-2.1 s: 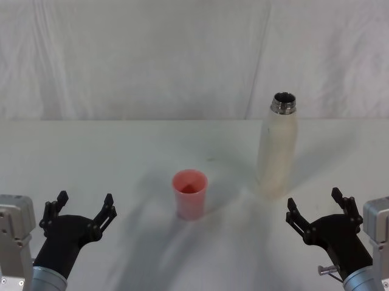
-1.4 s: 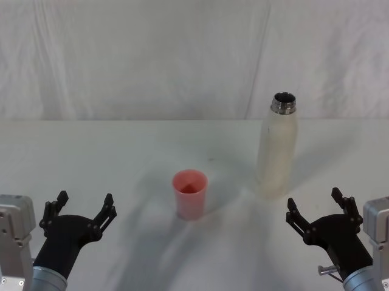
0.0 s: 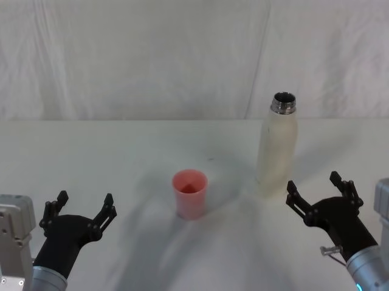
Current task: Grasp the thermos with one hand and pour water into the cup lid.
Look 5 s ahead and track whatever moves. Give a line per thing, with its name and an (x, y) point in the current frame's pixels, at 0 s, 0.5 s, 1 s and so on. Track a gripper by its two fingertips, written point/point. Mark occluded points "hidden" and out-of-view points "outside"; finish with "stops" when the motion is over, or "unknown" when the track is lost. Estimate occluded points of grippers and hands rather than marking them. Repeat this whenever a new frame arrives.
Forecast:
robot's right gripper: (291, 175)/(332, 167) (284, 155)/(323, 146) (275, 140)/(312, 129) (271, 131)/(308, 121) (267, 130)/(303, 120) (265, 130)/(301, 123) (262, 132)/(297, 125) stops

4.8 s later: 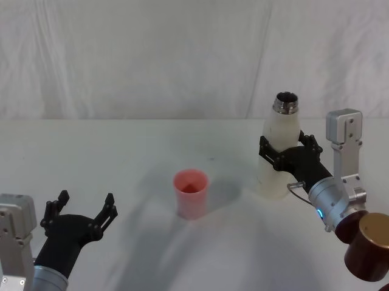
cream thermos bottle: (280, 149) (283, 142) (272, 133) (263, 138) (253, 141) (248, 144) (247, 144) (250, 143) (248, 142) (250, 139) (251, 138)
robot's right gripper: (262, 131)/(295, 125) (264, 125)/(298, 116) (249, 123)/(282, 104) (236, 138)/(264, 111) (230, 145)/(253, 113) (224, 153)/(242, 120) (224, 153)/(238, 121) (229, 152)/(241, 120) (227, 154)/(236, 123) (229, 152)/(237, 120) (231, 150)/(238, 119)

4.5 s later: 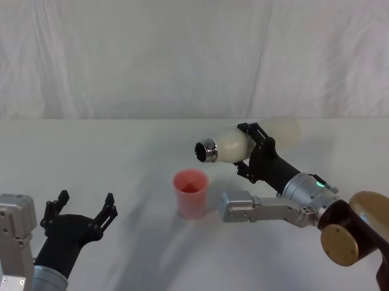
cream thermos bottle: (250, 139) (251, 138) (251, 137) (251, 136) (251, 135) (252, 135) (253, 133) stops

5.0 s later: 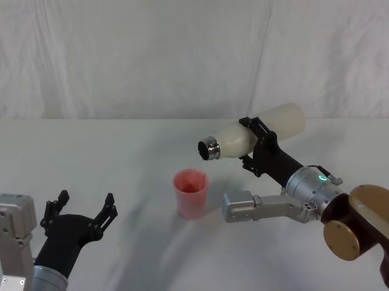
cream thermos bottle: (254, 132) (255, 133) (256, 134) (257, 135) (270, 138) (278, 138) (283, 141) (287, 144) stops
robot's right gripper: (233, 146)/(238, 115) (233, 148)/(240, 116) (230, 149)/(241, 116) (232, 139)/(255, 109) (247, 132)/(278, 110) (258, 124)/(291, 111) (266, 124)/(299, 116) (271, 128)/(305, 121) (271, 128)/(304, 122) (269, 128)/(302, 121) (268, 128)/(301, 122)

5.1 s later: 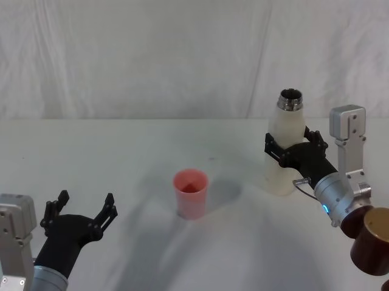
robot's right gripper: (268, 128)/(301, 121) (267, 128)/(302, 121) (267, 128)/(302, 121) (267, 130)/(302, 123) (271, 133)/(305, 127) (270, 134)/(305, 127) (276, 135)/(311, 128) (281, 139)/(317, 132) (291, 143)/(327, 139) (294, 155)/(333, 150) (292, 162)/(331, 155)

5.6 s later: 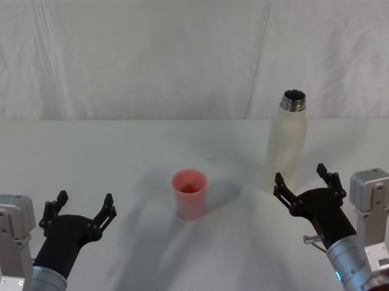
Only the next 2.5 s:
robot's right gripper: (279, 167)/(319, 160) (278, 177)/(317, 169) (271, 181)/(309, 172) (267, 187)/(305, 177) stops

